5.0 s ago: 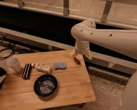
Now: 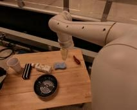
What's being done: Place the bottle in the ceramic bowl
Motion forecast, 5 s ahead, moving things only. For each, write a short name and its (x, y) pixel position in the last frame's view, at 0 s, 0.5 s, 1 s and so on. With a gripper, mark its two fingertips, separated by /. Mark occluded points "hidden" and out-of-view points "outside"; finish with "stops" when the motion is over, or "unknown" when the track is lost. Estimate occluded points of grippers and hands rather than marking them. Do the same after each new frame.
robot's right gripper: (65, 61)/(71, 49) (64, 61)/(69, 48) (58, 57)/(64, 45) (55, 57)/(60, 46) (54, 57)/(55, 46) (56, 58)/(55, 46) (52, 61)/(54, 50) (47, 61)/(53, 51) (47, 63)/(50, 52) (46, 63)/(49, 53) (44, 68)/(47, 58)

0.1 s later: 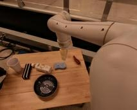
robot's right gripper: (64, 61)/(70, 48) (63, 60)/(68, 47) (57, 57)/(63, 45) (55, 57)/(59, 46) (54, 57)/(55, 46) (55, 58)/(55, 46) (52, 62)/(54, 50) (45, 61)/(52, 51) (47, 63)/(49, 52) (46, 64)/(49, 53) (43, 69)/(46, 60)

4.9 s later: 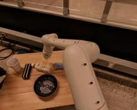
robot's right gripper: (44, 68)/(47, 58) (42, 71)/(44, 61) (41, 72)/(43, 62) (41, 72)/(43, 62) (40, 73)/(42, 62) (40, 73)/(42, 62) (40, 74)/(43, 64) (40, 73)/(42, 66) (40, 71)/(41, 68) (40, 71)/(41, 68) (39, 72)/(40, 69)

